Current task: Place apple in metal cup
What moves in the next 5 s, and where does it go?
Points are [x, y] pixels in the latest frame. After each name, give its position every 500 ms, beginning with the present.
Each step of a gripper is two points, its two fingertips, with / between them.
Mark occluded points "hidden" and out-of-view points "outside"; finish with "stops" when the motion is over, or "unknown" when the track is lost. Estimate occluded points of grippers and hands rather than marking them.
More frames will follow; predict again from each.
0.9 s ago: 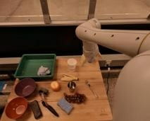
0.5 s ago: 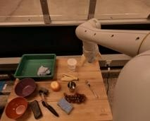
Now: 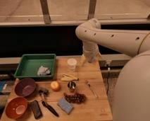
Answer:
robot's right gripper: [84, 67]/[100, 60] [83, 67]/[100, 60] [83, 67]/[99, 60] [66, 69]/[81, 59] [61, 70]/[75, 59] [57, 74]/[71, 62] [47, 85]/[60, 72] [48, 85]/[60, 72] [48, 90]/[59, 78] [48, 90]/[58, 79] [47, 90]/[57, 79]

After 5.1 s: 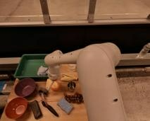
red-yellow apple: [56, 86] [55, 86] [55, 87] [54, 85] [53, 81] [59, 78] [65, 78] [68, 79] [71, 84] stops
robot's right gripper: [48, 90]/[58, 79] [51, 91]/[60, 81] [50, 92]/[59, 83] [52, 90]/[55, 87] [52, 85]/[52, 84] [57, 78]/[58, 78] [68, 80]/[69, 79] [67, 80]/[68, 80] [71, 84]/[71, 84] [69, 86]/[73, 84] [66, 89]/[76, 82]

